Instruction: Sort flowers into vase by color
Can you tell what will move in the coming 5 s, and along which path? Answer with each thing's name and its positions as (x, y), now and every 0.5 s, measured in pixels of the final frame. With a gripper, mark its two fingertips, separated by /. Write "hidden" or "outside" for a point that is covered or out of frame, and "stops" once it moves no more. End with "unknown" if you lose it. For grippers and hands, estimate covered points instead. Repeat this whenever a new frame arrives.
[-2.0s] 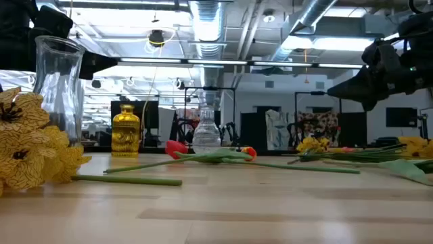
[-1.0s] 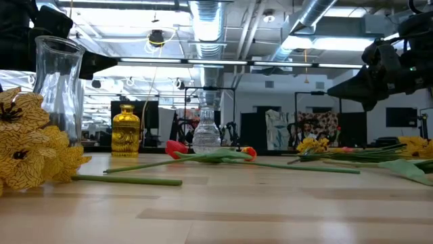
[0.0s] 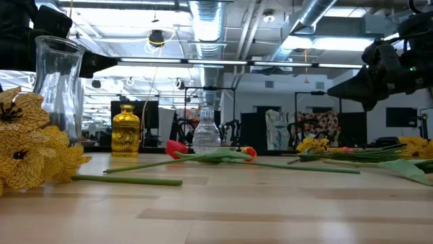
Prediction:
robot's left gripper: (116, 64)/(116, 64) (118, 66)/(117, 64) (112, 63)/(111, 47) (107, 52)/(103, 33) (102, 48)/(89, 23) (37, 85)/(44, 70) (30, 102)/(45, 93) (18, 116)/(32, 115) (4, 124)/(18, 127) outside outside

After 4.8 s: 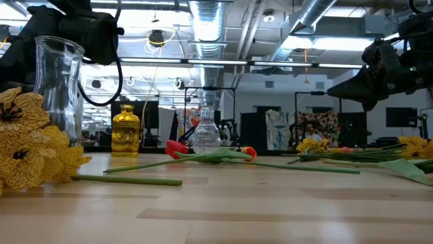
orange tulip with green leaves: hidden hidden hidden hidden hidden hidden hidden hidden (39, 62) (62, 31) (75, 17)
long green flower stem: (91, 178) (91, 178) (91, 178) (91, 178) (90, 177) (85, 177) (79, 177) stops
robot's left gripper: outside outside/(1, 146) outside outside/(0, 148) outside outside outside outside (40, 88)/(40, 88) (109, 26)/(109, 26) outside

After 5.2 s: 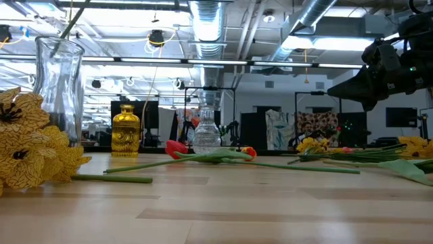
orange tulip with green leaves: (73, 22) (67, 17) (69, 24) (70, 32) (72, 39) (72, 40) (75, 44) (68, 47) (62, 49) (61, 51) (64, 53)
robot's left gripper: outside outside outside outside outside outside outside (91, 14)/(95, 4) (82, 5)/outside outside outside

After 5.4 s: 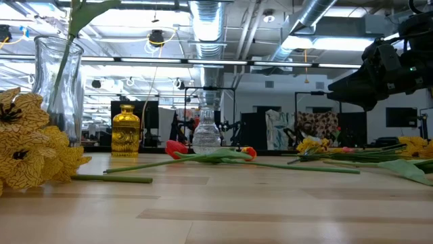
yellow flower bunch: (32, 144) (32, 144) (32, 144) (32, 144) (33, 144) (36, 137) (47, 93) (57, 48) hidden hidden hidden
robot's right gripper: (328, 91)/(327, 99) (328, 91)/(327, 99) (328, 91)/(327, 99) (328, 91)/(327, 99) (328, 91)/(327, 99) (328, 91)/(327, 99) (328, 91)/(327, 99) (328, 91)/(327, 99) (328, 90)/(327, 98) (331, 51)/(325, 64) (328, 9)/(319, 25)

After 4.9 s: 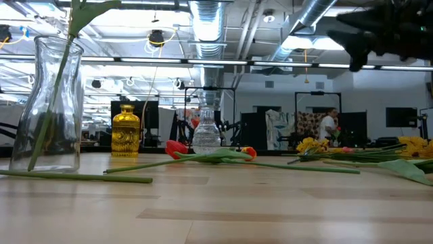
yellow flower bunch: hidden (175, 16) (200, 20) (202, 20) (200, 22) (204, 20) (207, 18) (208, 20) (208, 27) (210, 39) (211, 51)
robot's right gripper: (334, 16)/(324, 32) outside/(282, 5) outside outside/(216, 8) (214, 6)/(216, 16) outside outside outside (214, 11)/(215, 12) (208, 54)/(209, 54) (207, 64)/(208, 64)

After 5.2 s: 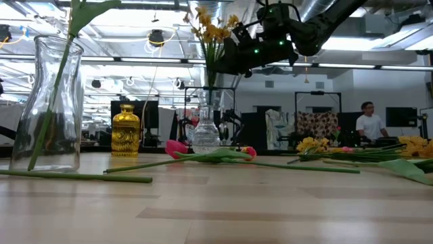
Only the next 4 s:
yellow flower bunch: (212, 56) (212, 58) (212, 65) (212, 73) (212, 78) stops
robot's left gripper: outside outside outside outside outside (104, 15)/(100, 2) (108, 30)/(105, 18) (108, 33)/(104, 22) (108, 33)/(104, 22)
robot's right gripper: (208, 68)/(209, 69) (208, 70)/(209, 71) (208, 75)/(212, 78) (213, 81)/(219, 85) (230, 71)/(235, 75) (234, 78)/(242, 88) (231, 99)/(246, 114) (225, 134)/(246, 148) (214, 149)/(233, 162)

